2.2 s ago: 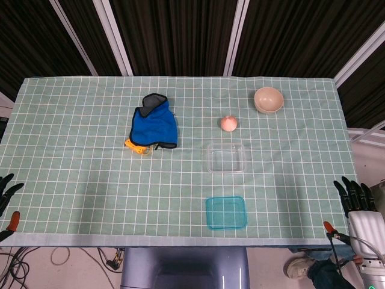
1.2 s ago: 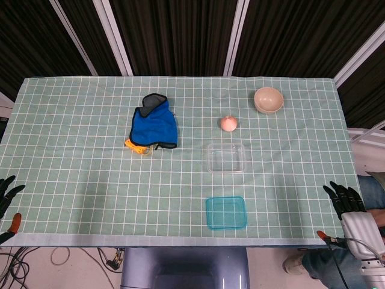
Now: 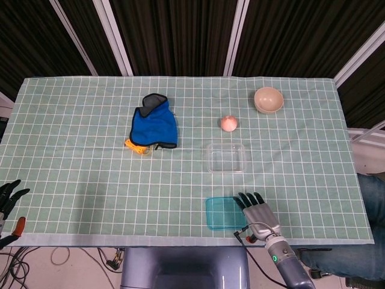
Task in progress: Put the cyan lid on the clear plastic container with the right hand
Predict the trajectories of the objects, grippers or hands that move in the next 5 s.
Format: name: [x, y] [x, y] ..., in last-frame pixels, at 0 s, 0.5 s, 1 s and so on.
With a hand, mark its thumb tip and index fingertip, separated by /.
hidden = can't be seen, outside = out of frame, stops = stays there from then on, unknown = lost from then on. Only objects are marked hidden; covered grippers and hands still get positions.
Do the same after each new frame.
right robot hand: [247, 238]/[234, 197] [233, 236]/[221, 195] [229, 233]/[218, 193] [228, 232]/[218, 192] [227, 232]/[216, 193] [226, 232]/[216, 192] [226, 231]/[216, 191] stops

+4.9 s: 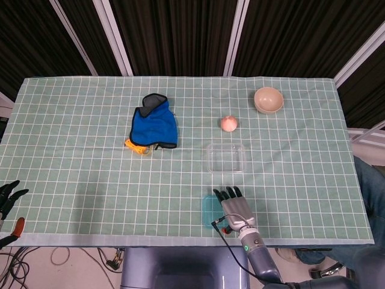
cyan plastic lid: [223, 211] [225, 207] [232, 197] [232, 176] [229, 161] [224, 154] [223, 155] [225, 155] stops
left robot hand: [22, 218]/[28, 190] [22, 218]/[28, 190] [22, 218]/[28, 190] [21, 217]/[27, 189] [20, 216]/[25, 188] [18, 215]/[23, 188] stops
right robot hand: [223, 230]/[214, 190] [225, 227]/[217, 186] [232, 218]/[225, 175] [232, 197]/[227, 152] [229, 180]/[224, 138] [223, 171]/[216, 131] [224, 171]/[214, 133] [227, 171]/[216, 133] stops

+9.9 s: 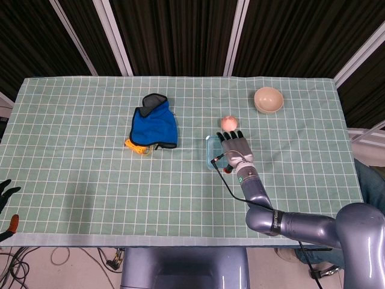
right robot hand: [224, 170]/[217, 133] [224, 171]/[217, 134] [224, 171]/[217, 134] [224, 171]/[217, 135] [223, 170]/[216, 134] [223, 168]/[216, 134] [223, 161]/[219, 137] [223, 154]/[222, 145] [225, 155]/[225, 148] [228, 158]/[226, 151] [229, 159]/[228, 152]

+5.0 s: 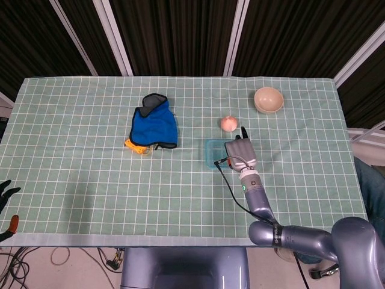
right robot hand: [229, 159]/[227, 152] [231, 160]/[230, 153] [234, 164]/[233, 156] [235, 165]/[233, 158] [237, 164]/[236, 157] [237, 165]/[236, 158] [237, 164]/[235, 157] [234, 159]/[233, 152] [234, 149]/[233, 143] [231, 148]/[230, 142] [230, 148]/[229, 143]

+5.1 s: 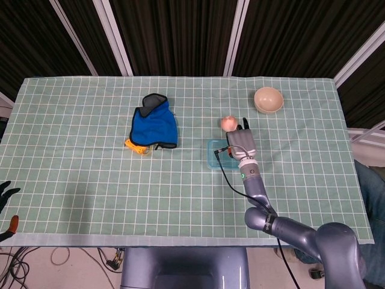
right robot hand: [229, 148]/[229, 143] [229, 148]/[228, 143] [221, 157]/[219, 148] [214, 166]/[211, 154] [213, 166]/[211, 154] [214, 165]/[212, 153] [214, 165]/[212, 154] [214, 160]/[213, 149] [217, 146]/[215, 137] [212, 145]/[211, 137] [209, 144]/[208, 137]

